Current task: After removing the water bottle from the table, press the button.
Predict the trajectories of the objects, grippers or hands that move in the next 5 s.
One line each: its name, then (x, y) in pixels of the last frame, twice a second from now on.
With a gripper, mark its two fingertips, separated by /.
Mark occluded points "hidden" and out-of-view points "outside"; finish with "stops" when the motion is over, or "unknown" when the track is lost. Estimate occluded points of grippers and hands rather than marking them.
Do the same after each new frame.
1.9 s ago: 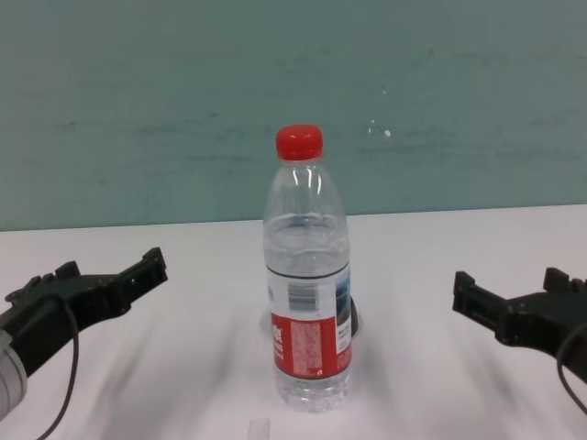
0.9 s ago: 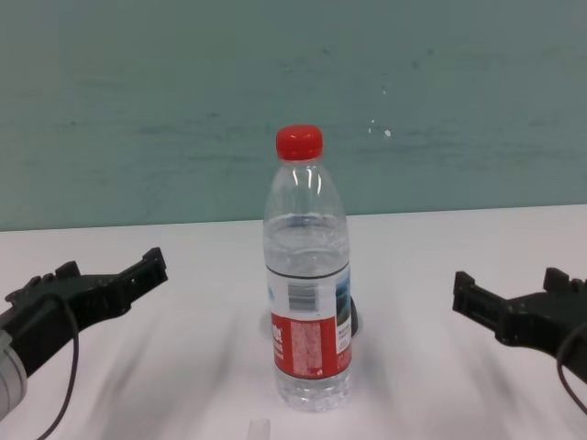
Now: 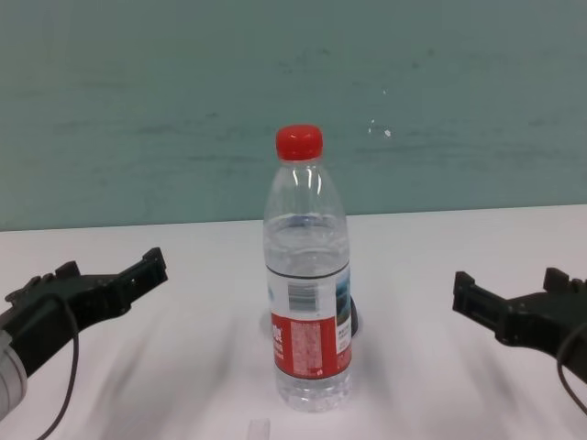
left gripper: (161, 264)/(73, 276) (161, 264)/(73, 276) (161, 264)/(73, 276) (162, 265)/(74, 277) (163, 266)/(75, 278) (153, 267)/(65, 278) (166, 271)/(79, 275) (196, 280)/(110, 279) (223, 286)/(138, 282) (244, 285)/(159, 280) (262, 281)/(178, 275)

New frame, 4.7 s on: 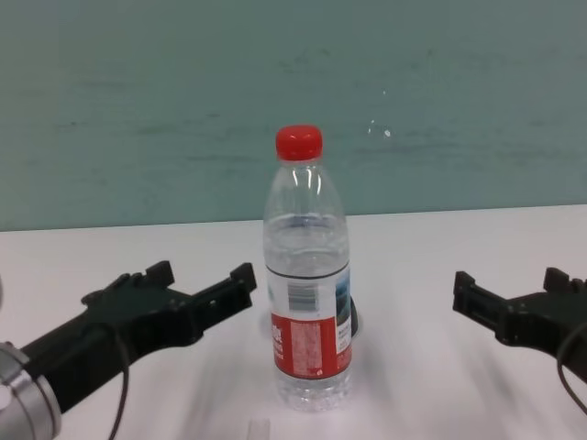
left gripper: (250, 284)/(166, 279) (270, 280)/(186, 273) (272, 277)/(189, 271) (261, 273)/(178, 268) (212, 266)/(125, 262) (173, 259)/(85, 256) (149, 253)/(64, 247) (124, 246)/(42, 237) (149, 247)/(70, 238) (161, 264)/(82, 257) (159, 263)/(79, 256)

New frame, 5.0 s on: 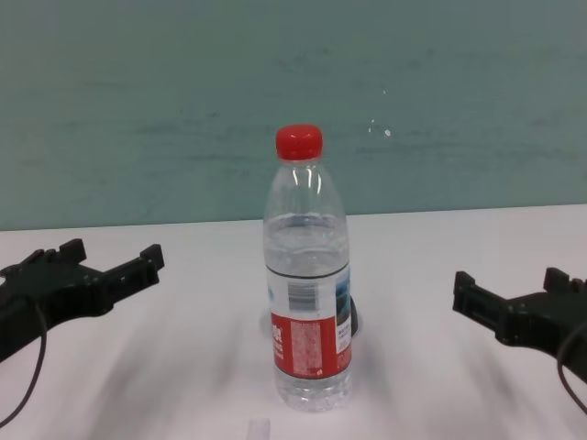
right gripper: (459, 291)/(549, 285) (468, 284)/(559, 279) (439, 271)/(531, 265) (399, 263)/(491, 254) (370, 273)/(461, 259) (343, 288)/(433, 270) (316, 304)/(405, 281) (303, 302)/(390, 280) (290, 299)/(376, 279) (279, 296)/(364, 277) (273, 292)/(356, 274)

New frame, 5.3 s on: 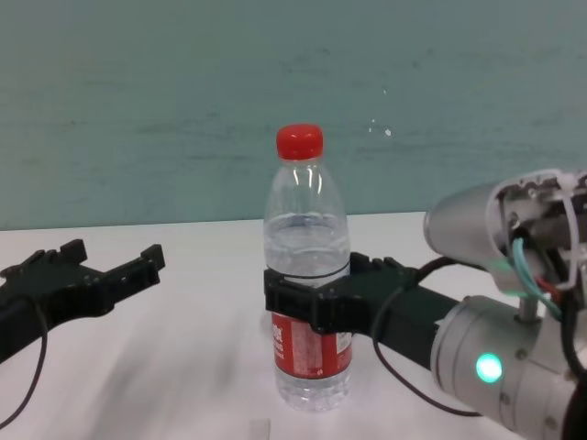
clear water bottle with red cap: (307, 273) (309, 272) (311, 271) (312, 270) (313, 269) (322, 256) (344, 223) (415, 202) (485, 182) (547, 173) (571, 208)
right gripper: (269, 290)/(350, 271) (267, 288)/(350, 270) (270, 287)/(352, 269) (273, 286)/(350, 270) (278, 284)/(347, 272) (287, 270)/(354, 260) (309, 236)/(376, 230) (380, 216)/(448, 210) (450, 195)/(520, 190) (511, 185)/(579, 180) (536, 216)/(585, 209)

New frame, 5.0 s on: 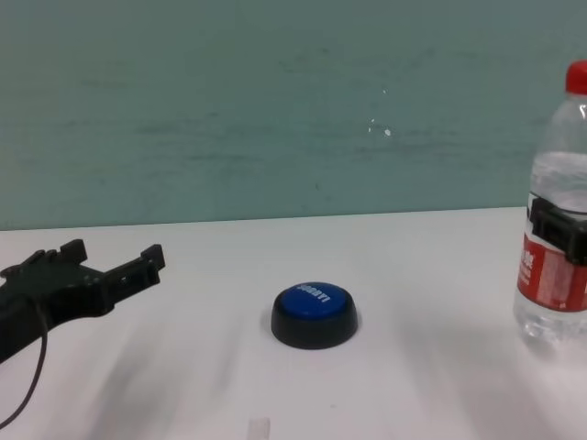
clear water bottle with red cap: (571, 208) (575, 237) (581, 244) (580, 243) (581, 250) stops
right gripper: (536, 216)/(585, 209) (539, 243)/(585, 235) (545, 250)/(585, 242) (543, 248)/(585, 241) (535, 248)/(585, 238) (534, 250)/(585, 240) (535, 254)/(585, 245) (544, 261)/(585, 253) (539, 276)/(585, 267) (503, 279)/(573, 268) (454, 261)/(539, 248)

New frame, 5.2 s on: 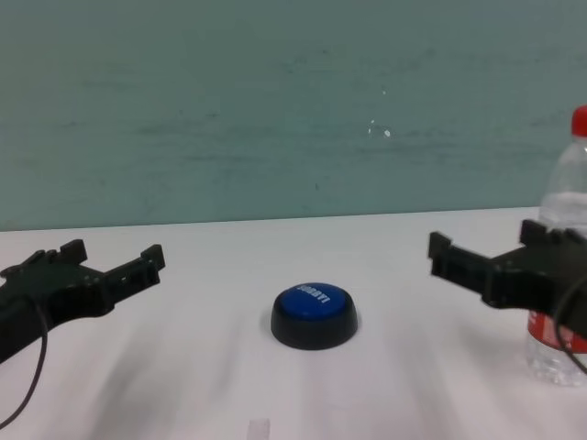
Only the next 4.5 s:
right gripper: (434, 254)/(526, 240) (412, 241)/(496, 228) (389, 230)/(467, 217) (363, 219)/(437, 206) (335, 212)/(405, 198) (316, 236)/(384, 220) (315, 261)/(382, 245) (322, 279)/(388, 263) (327, 288)/(393, 273) (326, 293)/(391, 278)

